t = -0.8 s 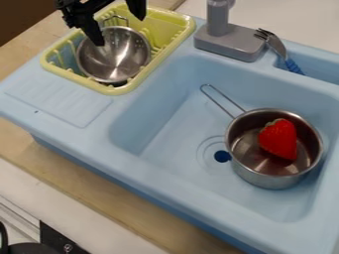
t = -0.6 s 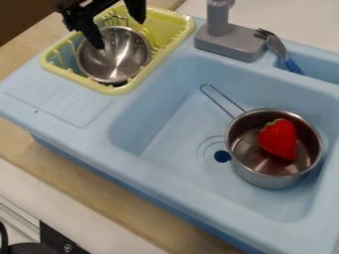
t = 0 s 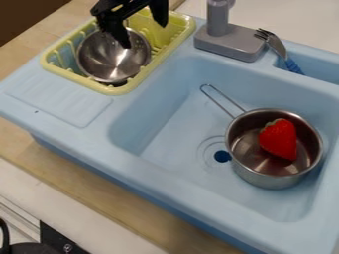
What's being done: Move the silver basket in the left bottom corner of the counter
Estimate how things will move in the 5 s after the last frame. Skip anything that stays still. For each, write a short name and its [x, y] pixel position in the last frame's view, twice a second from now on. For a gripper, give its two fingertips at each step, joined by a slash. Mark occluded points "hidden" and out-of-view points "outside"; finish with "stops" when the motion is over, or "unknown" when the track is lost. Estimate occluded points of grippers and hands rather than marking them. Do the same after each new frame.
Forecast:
silver metal colander: [113, 55] [113, 55] [113, 55] [113, 55] [113, 52] [112, 49] [114, 34] [122, 9] [124, 9] [104, 6] [83, 16]
black robot gripper: [127, 47]/[164, 27] [124, 50]/[160, 32] [131, 57]/[158, 42] [138, 64]/[157, 52] [140, 57]/[154, 48] [140, 47]/[150, 41] [143, 27]/[149, 24] [147, 0]/[154, 0] outside outside outside

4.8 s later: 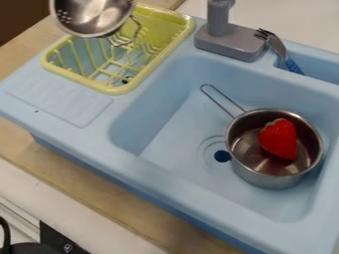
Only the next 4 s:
silver metal colander: [92, 4] [70, 34] [58, 57] [58, 68] [54, 68] stops
black robot gripper: outside outside [88, 45]/[97, 41] [90, 59]/[99, 54] [78, 56]/[95, 48] [60, 49]/[93, 32] [77, 30]/[114, 9] [98, 30]/[132, 7] [119, 30]/[151, 5]

